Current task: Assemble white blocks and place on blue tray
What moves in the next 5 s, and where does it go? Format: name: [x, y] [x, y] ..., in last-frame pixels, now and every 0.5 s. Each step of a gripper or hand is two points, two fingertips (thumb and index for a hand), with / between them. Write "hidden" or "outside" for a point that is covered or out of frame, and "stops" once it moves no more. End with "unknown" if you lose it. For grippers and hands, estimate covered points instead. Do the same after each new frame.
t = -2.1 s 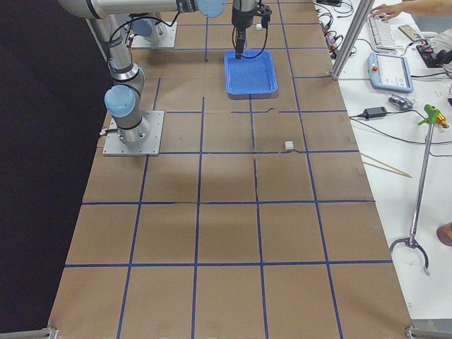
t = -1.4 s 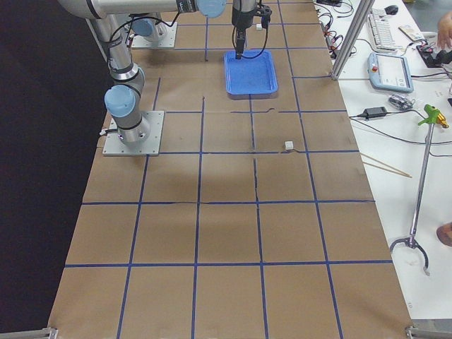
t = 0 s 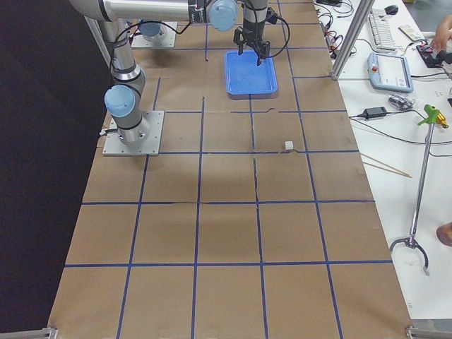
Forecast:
white block: hidden hidden hidden hidden [259, 27] [259, 27] [258, 28] [257, 29] [250, 47] [246, 61] [246, 65]
robot's left gripper: [253, 4]/[242, 8] [265, 14]/[252, 16] [267, 19]/[254, 20] [267, 23]/[254, 23] [265, 26]/[252, 25] [262, 28]/[253, 27] [261, 25]/[256, 25] [259, 28]/[254, 28] [253, 47]/[247, 47] [248, 66]/[242, 65] [248, 70]/[242, 70]
robot's right gripper: [241, 55]/[258, 65] [248, 76]/[270, 80] [257, 99]/[279, 98] [276, 112]/[298, 109] [284, 128]/[306, 127] [286, 137]/[307, 137] [286, 144]/[305, 143] [281, 146]/[300, 145] [278, 145]/[297, 145] [280, 146]/[298, 145] [282, 146]/[296, 145]

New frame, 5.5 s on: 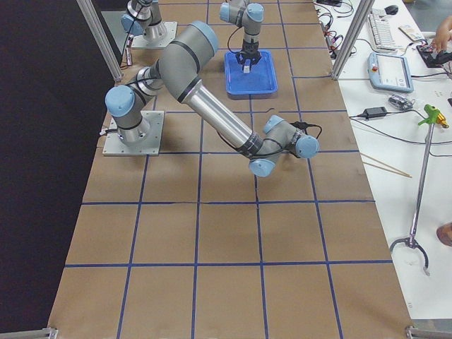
robot's left gripper: [249, 69]/[243, 69] [249, 70]/[243, 69] [252, 69]/[241, 69] [255, 57]/[242, 57] [247, 29]/[233, 30] [239, 11]/[226, 17] [235, 4]/[231, 14] outside/[235, 10] outside/[236, 6] outside/[232, 4] outside/[237, 2]
robot's right gripper: [284, 146]/[295, 145] [288, 143]/[295, 143] [287, 132]/[294, 132] [275, 114]/[283, 114] [260, 97]/[267, 97] [254, 85]/[261, 85] [252, 74]/[259, 75] [251, 71]/[257, 71] [248, 74]/[254, 75] [244, 76]/[250, 77] [244, 77]/[250, 77]

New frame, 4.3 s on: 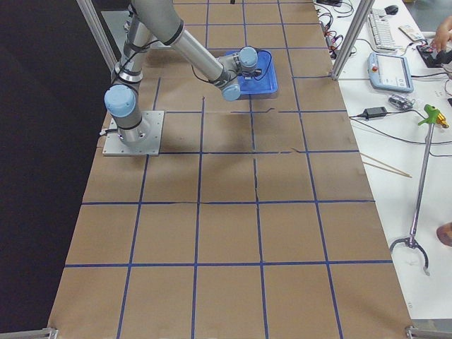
human hand: [430, 48]/[435, 53] [431, 48]/[436, 53] [432, 48]/[436, 52] [431, 47]/[433, 50] [426, 43]/[422, 41] [425, 42]/[420, 40] stops
robot's left gripper: outside/[233, 5] outside/[234, 3] outside/[239, 1] outside stops

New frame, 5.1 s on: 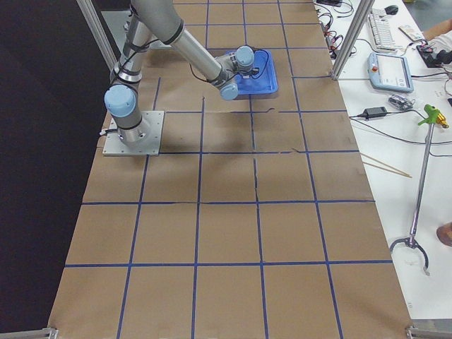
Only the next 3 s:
robot's right gripper: [241, 74]/[249, 75] [239, 74]/[252, 74] [237, 69]/[253, 71] [233, 66]/[249, 73] [239, 66]/[253, 77] [244, 59]/[247, 73] [242, 51]/[240, 65]

